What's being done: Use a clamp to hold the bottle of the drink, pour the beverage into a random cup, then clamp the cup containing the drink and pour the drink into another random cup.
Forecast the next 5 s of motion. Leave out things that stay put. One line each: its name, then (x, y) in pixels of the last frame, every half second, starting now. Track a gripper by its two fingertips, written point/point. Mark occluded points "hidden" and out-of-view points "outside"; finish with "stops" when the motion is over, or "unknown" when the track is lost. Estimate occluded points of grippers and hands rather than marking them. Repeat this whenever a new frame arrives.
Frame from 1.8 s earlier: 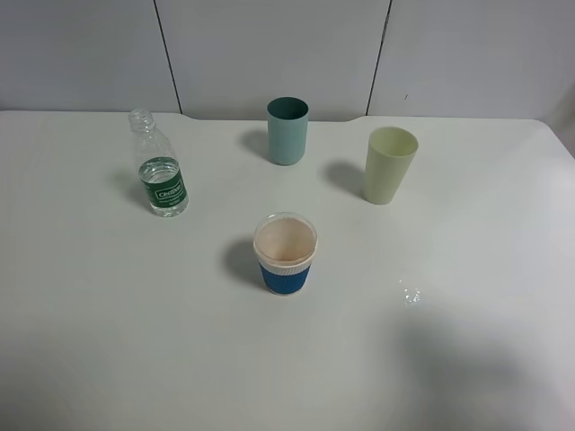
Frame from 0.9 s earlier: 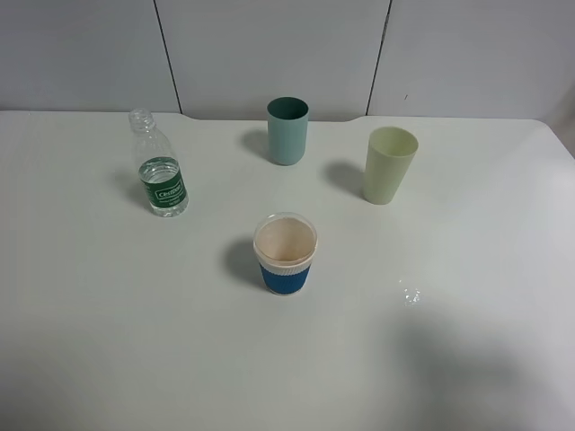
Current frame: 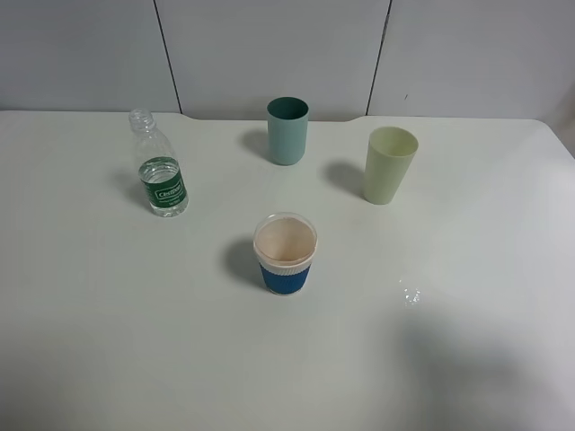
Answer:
clear bottle with green label: (159, 166) (159, 166) (159, 166) (159, 166) (159, 166) (159, 166) (159, 166) (159, 166) (165, 166) (171, 167) (154, 149)
left gripper: outside outside (97, 238)/(91, 232) (143, 228)/(138, 222) (163, 223)/(138, 205) (186, 209)/(135, 180) (195, 187)/(143, 164) (207, 177)/(153, 155) (208, 173)/(164, 155) (203, 171)/(170, 157) (185, 155)/(150, 142)

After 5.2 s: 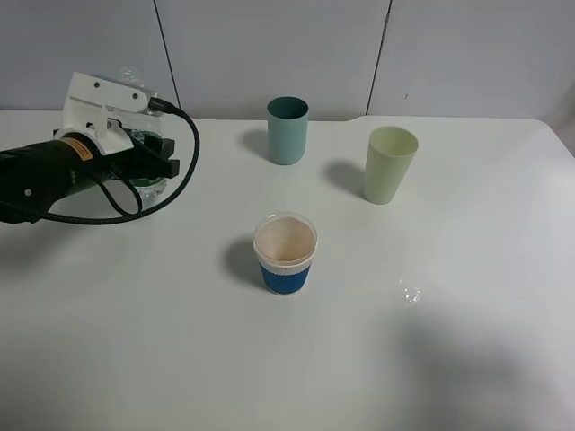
clear bottle with green label: (141, 136) (147, 122) (177, 142) (194, 161) (207, 176) (210, 180) (212, 184) (210, 182) (213, 178) (215, 173) (212, 169)
left gripper: (173, 145)/(137, 132) (180, 136)/(141, 118) (207, 168)/(173, 136) (216, 182)/(191, 142) (222, 191)/(205, 145) (220, 197)/(211, 151) (217, 204)/(216, 157) (213, 201)/(216, 154) (215, 196)/(220, 148) (213, 191)/(225, 144) (208, 187)/(225, 141)

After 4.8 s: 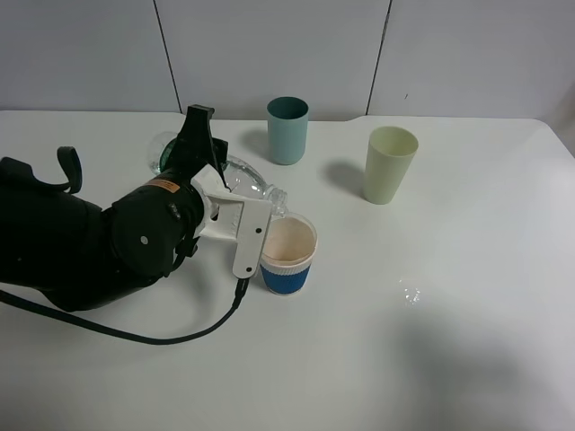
clear bottle with green label: (214, 171) (210, 166) (209, 164) (209, 164) (208, 161) (207, 158) (208, 154) (209, 150) (210, 147) (222, 139) (230, 135)
left gripper: (209, 189)/(226, 144) (205, 183)/(224, 138) (204, 181)/(225, 137) (204, 181)/(226, 137) (203, 179)/(226, 135) (202, 175)/(228, 132) (202, 171)/(231, 130) (203, 169)/(233, 129) (203, 166)/(236, 128) (213, 156)/(249, 122) (219, 151)/(258, 122)

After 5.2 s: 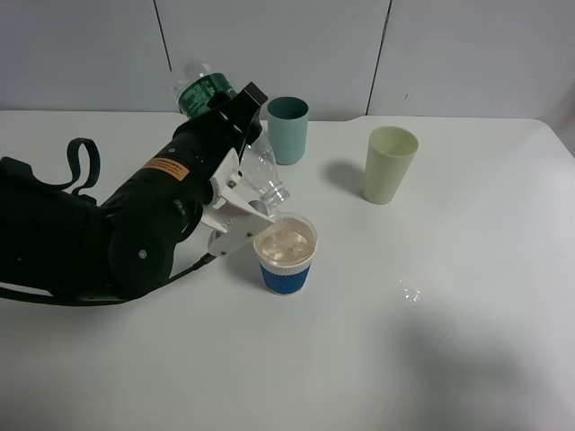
clear bottle with green label: (230, 135) (213, 134) (196, 133) (143, 93) (120, 85) (127, 125) (148, 156) (155, 172) (159, 173) stops
left gripper: (220, 150)/(260, 124) (215, 153)/(227, 115) (210, 156)/(194, 105) (181, 115)/(142, 84) (158, 85)/(116, 68) (164, 138)/(123, 119) (182, 167)/(144, 148) (188, 182)/(151, 162) (192, 184)/(154, 164) (196, 188)/(156, 164) (197, 197)/(149, 158)

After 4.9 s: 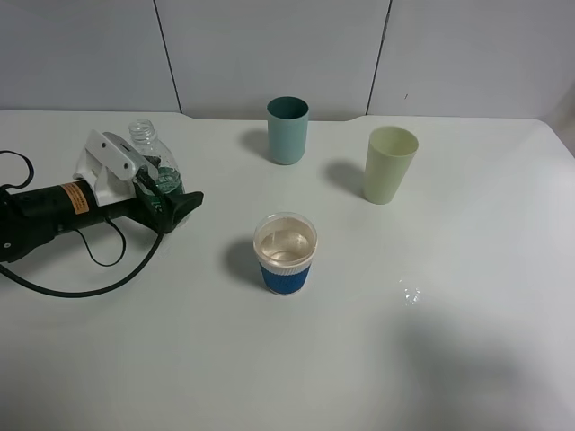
left gripper: (203, 196)/(156, 158) (176, 198)/(126, 157) (113, 162)/(96, 144) (43, 110)/(37, 96) outside outside outside outside outside outside outside

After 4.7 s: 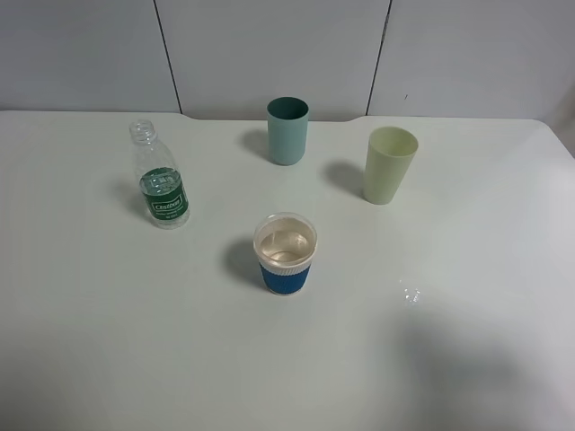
right gripper: outside outside outside outside outside (338, 234)/(335, 225) (308, 240)/(306, 230) (292, 269)/(289, 259) (294, 312)/(292, 304) (285, 314)/(284, 306) (277, 312)/(275, 306)

